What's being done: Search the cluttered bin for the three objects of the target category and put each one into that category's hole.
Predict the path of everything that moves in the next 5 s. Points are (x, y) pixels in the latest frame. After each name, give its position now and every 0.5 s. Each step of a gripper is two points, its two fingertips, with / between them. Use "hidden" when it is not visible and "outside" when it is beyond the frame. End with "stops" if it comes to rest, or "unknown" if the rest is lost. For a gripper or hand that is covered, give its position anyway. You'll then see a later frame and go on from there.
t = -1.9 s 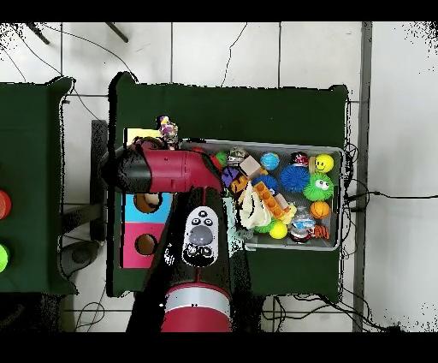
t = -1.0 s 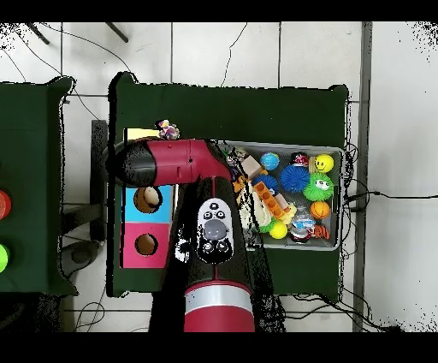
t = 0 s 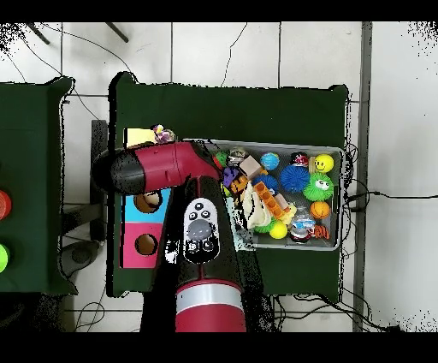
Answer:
multicolored wrapped candy packet: (163, 137) (158, 139) (151, 142) (149, 151) hidden hidden hidden hidden hidden hidden hidden
gripper: (161, 151)/(161, 151) (156, 151)/(156, 151) (150, 154)/(150, 154) (153, 157)/(153, 157) (152, 150)/(152, 150) (152, 148)/(152, 148) (151, 147)/(151, 147) (151, 148)/(151, 148) (151, 149)/(151, 149) (153, 151)/(153, 151) (152, 154)/(152, 154)

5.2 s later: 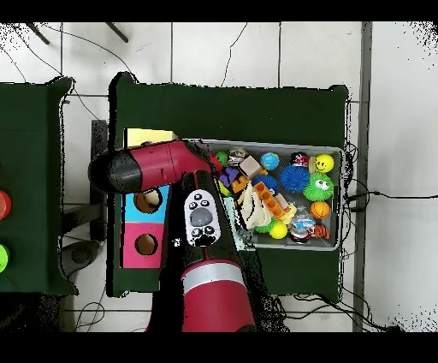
multicolored wrapped candy packet: hidden hidden hidden hidden hidden hidden (128, 155) (112, 154) (109, 154) (113, 155) (121, 157)
green plastic cup: hidden hidden hidden hidden hidden hidden hidden hidden hidden (33, 85) (93, 96)
gripper: (149, 153)/(149, 153) (146, 153)/(146, 153) (144, 153)/(156, 152) (144, 153)/(156, 152) (142, 158)/(155, 157) (139, 168)/(151, 167) (126, 165)/(126, 165) (114, 164)/(114, 164) (114, 164)/(114, 164) (119, 163)/(119, 163) (126, 165)/(126, 165)

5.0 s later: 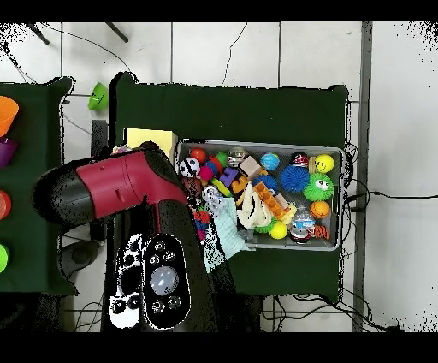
gripper: (125, 165)/(125, 165) (134, 168)/(134, 168) (140, 168)/(140, 168) (148, 167)/(148, 167) (153, 163)/(153, 163) (154, 162)/(154, 162) (158, 163)/(158, 163) (158, 162)/(158, 162) (152, 157)/(152, 157) (148, 152)/(148, 152) (146, 147)/(146, 147)

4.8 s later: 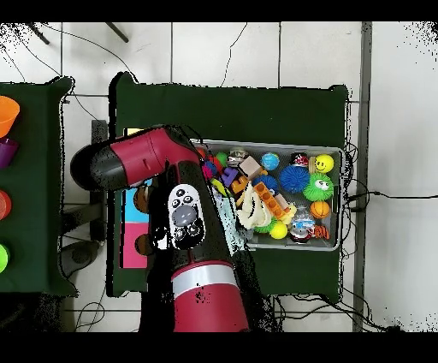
gripper: (147, 150)/(147, 150) (146, 147)/(146, 147) (143, 148)/(150, 146) (140, 149)/(153, 146) (140, 150)/(154, 147) (140, 150)/(154, 147) (139, 149)/(153, 146) (133, 145)/(147, 142) (127, 137)/(142, 134) (127, 133)/(143, 130) (135, 132)/(135, 132)

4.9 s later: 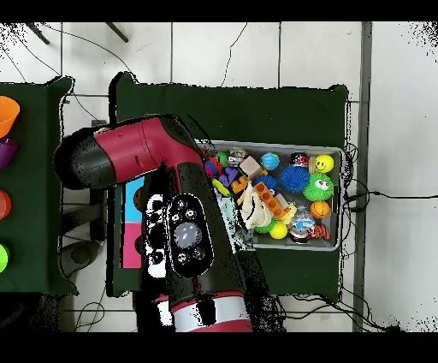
gripper: (133, 132)/(137, 131) (135, 132)/(135, 132) (134, 134)/(134, 134) (136, 140)/(136, 140) (135, 141)/(135, 141) (135, 142)/(135, 142) (133, 144)/(133, 144) (136, 146)/(136, 146) (156, 141)/(156, 141) (171, 139)/(171, 139) (173, 142)/(173, 142)

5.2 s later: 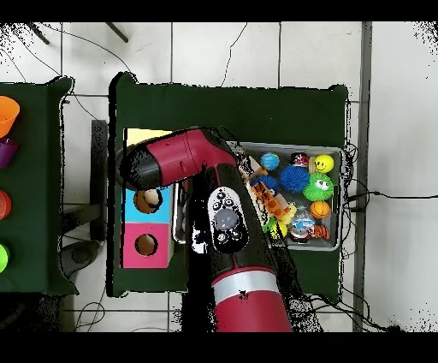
gripper: (171, 145)/(171, 145) (171, 148)/(171, 148) (171, 147)/(171, 147) (167, 148)/(167, 148) (160, 148)/(160, 148) (160, 148)/(160, 148) (159, 149)/(159, 149) (153, 152)/(153, 152) stops

